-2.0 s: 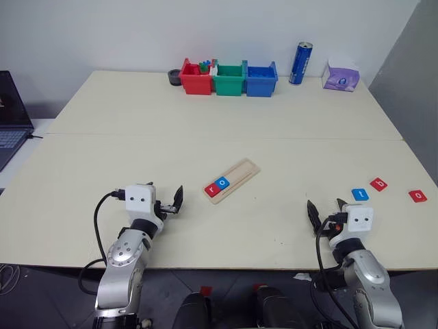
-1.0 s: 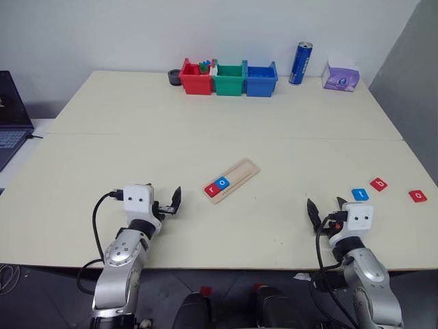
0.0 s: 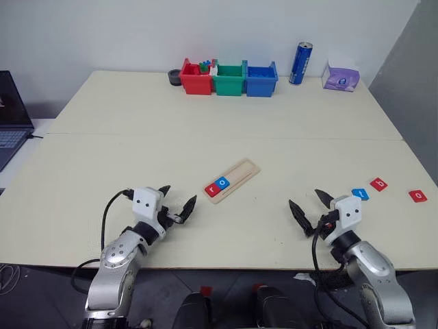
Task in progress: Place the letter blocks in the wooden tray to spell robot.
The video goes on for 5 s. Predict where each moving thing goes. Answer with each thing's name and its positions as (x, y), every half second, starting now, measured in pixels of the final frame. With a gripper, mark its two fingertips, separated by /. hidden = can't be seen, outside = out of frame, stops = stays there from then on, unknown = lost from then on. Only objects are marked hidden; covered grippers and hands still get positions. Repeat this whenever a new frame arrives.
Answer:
wooden tray: (231, 181) (231, 181) (231, 180) (231, 180) (231, 180) (231, 180) (233, 182) (235, 183) (248, 192) (261, 202) (272, 209)
red letter r block: (212, 190) (212, 190) (216, 192) (216, 192) (216, 192) (216, 192) (219, 193) (220, 194) (229, 199) (238, 203) (245, 207)
blue letter o block: (222, 183) (222, 183) (224, 184) (224, 184) (224, 184) (224, 184) (226, 185) (229, 186) (239, 193) (250, 200) (258, 206)
red letter o block: (417, 196) (420, 197) (420, 197) (420, 197) (420, 197) (420, 197) (420, 197) (420, 197) (421, 199) (423, 200) (425, 202)
left gripper: (170, 185)/(196, 195) (196, 180)/(219, 193) (203, 182)/(225, 198) (207, 179)/(227, 193) (210, 181)/(231, 196) (211, 184)/(233, 199) (213, 186)/(230, 197) (215, 187)/(227, 195) (226, 188)/(236, 202) (237, 188)/(244, 209) (246, 190)/(250, 217)
right gripper: (289, 199)/(315, 189) (276, 203)/(297, 184) (275, 215)/(296, 193) (276, 218)/(296, 194) (275, 219)/(294, 193) (276, 219)/(294, 193) (276, 216)/(294, 191) (276, 214)/(294, 188) (280, 223)/(298, 198) (284, 233)/(302, 208) (287, 241)/(306, 216)

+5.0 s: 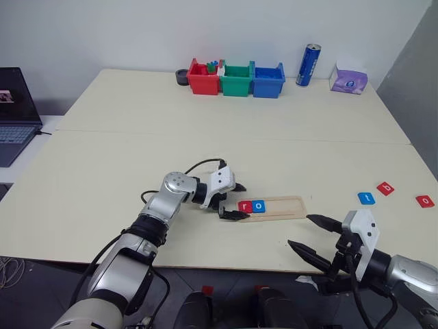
wooden tray: (272, 209) (272, 209) (273, 209) (274, 210) (280, 215) (285, 220) stops
red letter r block: (245, 207) (245, 207) (246, 207) (247, 206) (253, 209) (259, 212) stops
blue letter o block: (258, 206) (258, 206) (259, 206) (260, 206) (267, 211) (272, 214) stops
left gripper: (246, 190)/(250, 217) (248, 197)/(250, 223) (250, 197)/(251, 223) (250, 197)/(250, 221) (254, 197)/(256, 223) (257, 196)/(259, 223) (257, 184)/(263, 212) (255, 178)/(262, 206) (254, 180)/(261, 209) (251, 181)/(258, 210) (248, 182)/(254, 211)
right gripper: (287, 241)/(306, 216) (285, 241)/(304, 216) (285, 238)/(304, 213) (307, 234)/(326, 208) (318, 232)/(337, 206) (326, 226)/(348, 203) (358, 187)/(388, 175) (379, 173)/(408, 166) (376, 181)/(404, 177) (376, 183)/(399, 179) (378, 184)/(395, 181)

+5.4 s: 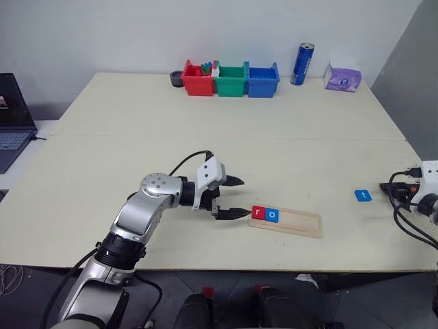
red letter b block: (387, 186) (362, 206) (343, 219) (345, 221) (344, 219) (344, 219) (340, 221) (311, 216) (293, 215) stops
left gripper: (245, 183)/(252, 212) (245, 187)/(251, 216) (242, 190)/(247, 220) (242, 190)/(248, 219) (244, 190)/(249, 220) (245, 189)/(251, 220) (241, 190)/(247, 220) (232, 191)/(238, 220) (230, 192)/(237, 221) (232, 191)/(239, 221) (234, 192)/(241, 222)
right gripper: (380, 185)/(393, 183) (350, 203)/(365, 202) (331, 212)/(349, 213) (342, 212)/(370, 209) (345, 233)/(363, 210) (342, 232)/(348, 206) (338, 231)/(340, 212) (309, 225)/(312, 210) (291, 222)/(294, 208) (290, 222)/(292, 208) (287, 223)/(291, 198)

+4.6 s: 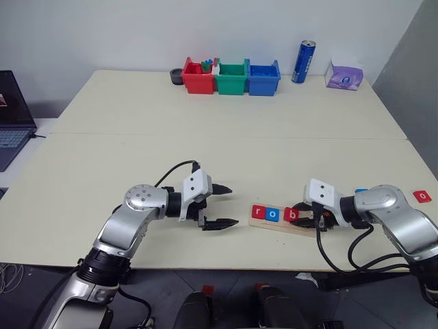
left gripper: (233, 191)/(240, 221) (234, 192)/(241, 222) (235, 193)/(242, 223) (235, 193)/(241, 223) (234, 191)/(241, 221) (233, 190)/(241, 219) (233, 189)/(241, 218) (234, 188)/(243, 217) (239, 183)/(248, 212) (242, 180)/(251, 209) (241, 180)/(250, 208)
right gripper: (289, 222)/(292, 208) (286, 223)/(291, 196) (299, 215)/(300, 213) (296, 217)/(296, 215) (301, 227)/(302, 225) (312, 241)/(313, 239) (311, 237)/(312, 235) (322, 225)/(326, 223) (370, 197)/(388, 193) (403, 183)/(430, 180) (410, 194)/(433, 194)

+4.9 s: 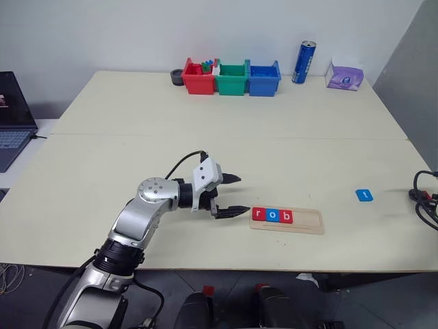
red letter o block: (424, 197) (421, 202) (357, 220) (347, 215) (343, 213) (345, 214) (339, 213) (312, 212) (303, 216) stops
left gripper: (242, 180)/(250, 208) (240, 180)/(248, 209) (237, 180)/(246, 209) (234, 181)/(244, 210) (232, 181)/(242, 209) (231, 180)/(242, 207) (231, 180)/(241, 207) (231, 178)/(241, 206) stops
right gripper: (409, 192)/(434, 192) (413, 204)/(427, 201) (348, 221)/(364, 219) (330, 212)/(357, 212) (331, 220)/(351, 203) (335, 226)/(345, 201) (335, 221)/(340, 206) (310, 219)/(312, 205) (302, 223)/(304, 208) (301, 223)/(302, 205) (304, 229)/(303, 203)

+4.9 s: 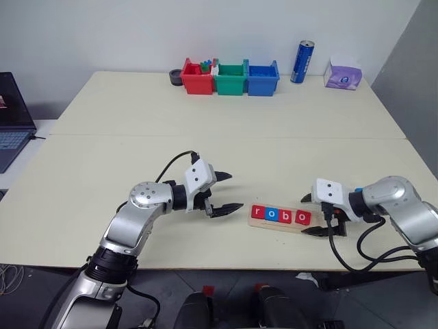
red letter o block: (302, 217) (302, 217) (302, 217) (302, 217) (302, 219) (302, 220) (300, 220) (296, 219) (292, 218) stops
right gripper: (301, 231)/(300, 201) (314, 221)/(315, 212) (313, 217)/(313, 215) (311, 204)/(311, 202) (305, 208)/(305, 206) (299, 211)/(300, 209) (300, 214)/(301, 212) (300, 218)/(300, 215) (299, 221)/(300, 219) (305, 233)/(306, 231) (305, 236)/(305, 234)

